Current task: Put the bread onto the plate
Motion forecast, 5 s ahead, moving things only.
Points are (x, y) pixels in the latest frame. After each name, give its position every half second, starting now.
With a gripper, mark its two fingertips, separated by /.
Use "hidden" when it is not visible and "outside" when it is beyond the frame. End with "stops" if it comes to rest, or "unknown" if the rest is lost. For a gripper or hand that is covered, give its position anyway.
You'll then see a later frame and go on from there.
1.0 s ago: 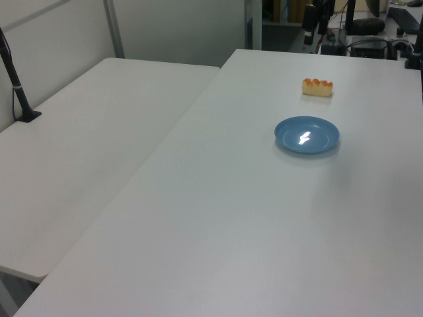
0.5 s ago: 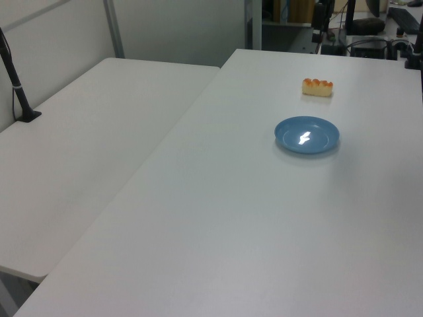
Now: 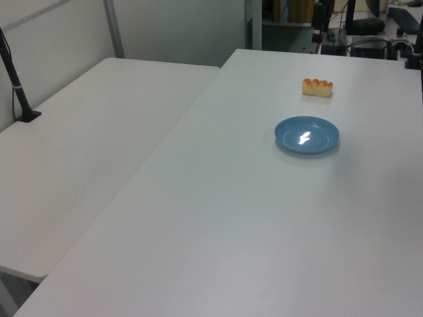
bread loaf: (317, 88) (317, 88) (317, 88) (317, 88) (317, 88) (316, 88) (316, 83) (317, 71) (314, 74) (313, 108) (304, 125)
gripper: (323, 33)/(316, 43) (341, 24)/(337, 37) (336, 43)/(331, 56) (334, 60)/(325, 70) (324, 75)/(314, 85) (320, 83)/(314, 90) (318, 83)/(316, 85) (319, 65)/(317, 67) (316, 74)/(313, 76) (316, 105)/(313, 108) (303, 124)/(300, 127)

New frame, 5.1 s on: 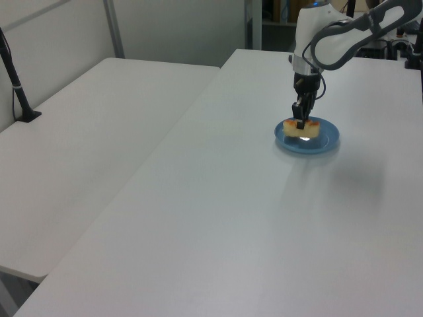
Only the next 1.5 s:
gripper: (304, 126)/(300, 129) (308, 118)/(298, 129) (320, 77)/(308, 87) (347, 25)/(332, 31)

